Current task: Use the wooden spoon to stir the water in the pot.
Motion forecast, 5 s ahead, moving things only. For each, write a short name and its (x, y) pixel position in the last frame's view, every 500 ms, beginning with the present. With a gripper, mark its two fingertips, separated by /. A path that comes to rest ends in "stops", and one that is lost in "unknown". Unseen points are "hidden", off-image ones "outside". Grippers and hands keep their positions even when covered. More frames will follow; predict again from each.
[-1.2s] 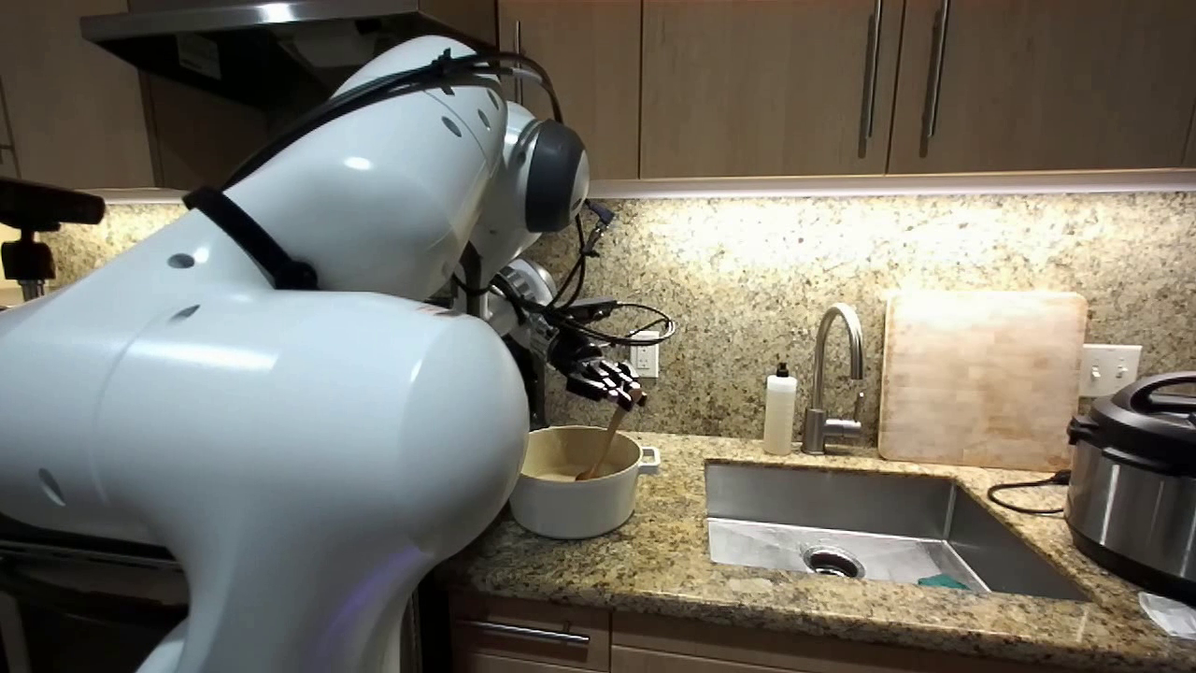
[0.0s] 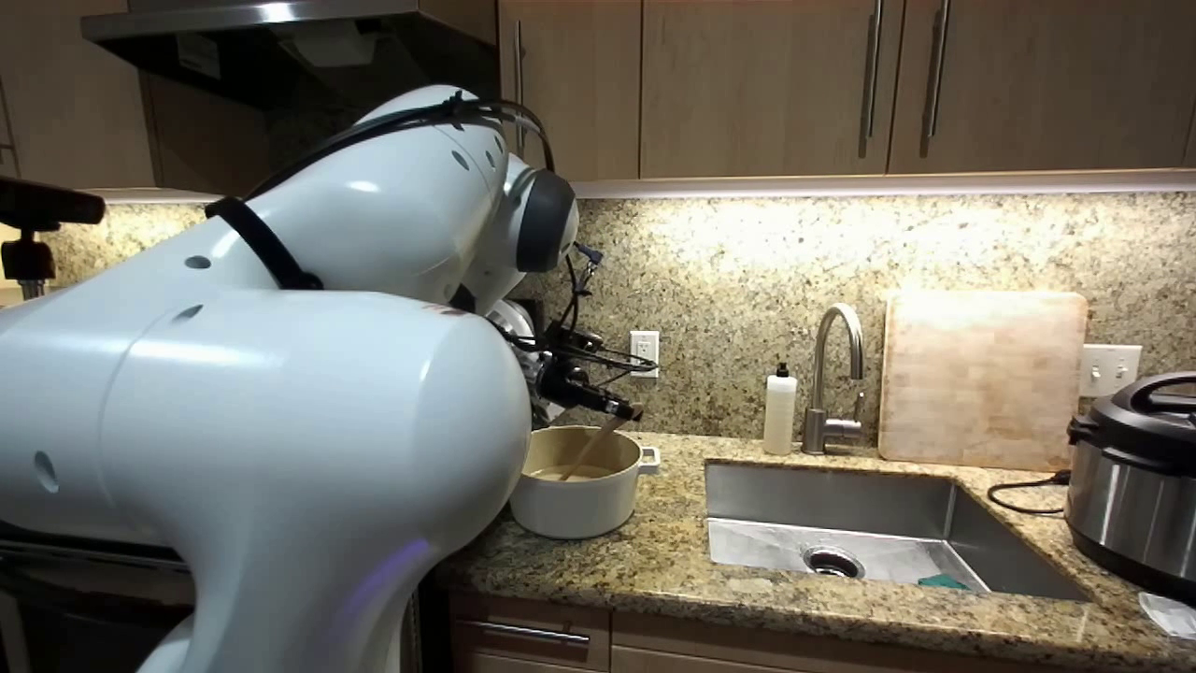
wooden spoon: (585, 452) (588, 452) (591, 452) (594, 452) (601, 455) (607, 462) (607, 468) stops
gripper: (640, 415)/(633, 414) (637, 421)/(627, 422) (641, 415)/(630, 418) (644, 404)/(633, 407) (649, 412)/(638, 414) (664, 440)/(654, 441) (666, 451)/(656, 452) (668, 457)/(649, 458) (667, 456)/(640, 459) (699, 463)/(674, 472) (731, 487)/(692, 497)

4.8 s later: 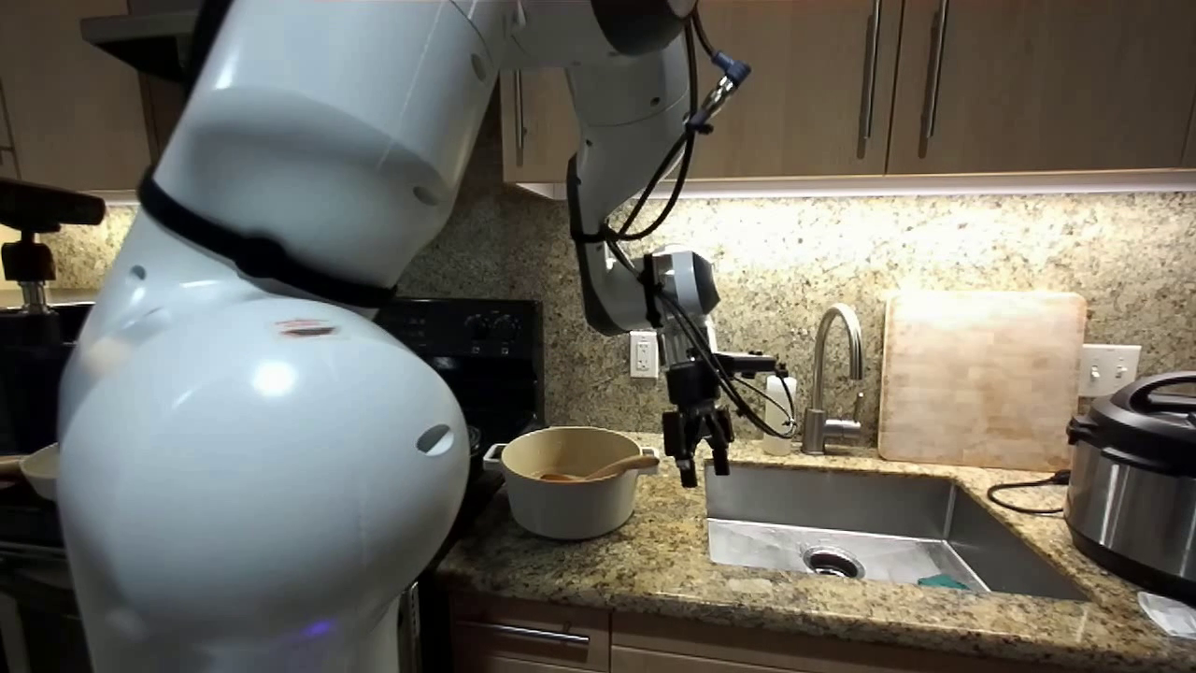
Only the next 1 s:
gripper: (723, 477)/(692, 488) (703, 478)/(650, 477) (613, 406)/(555, 387)

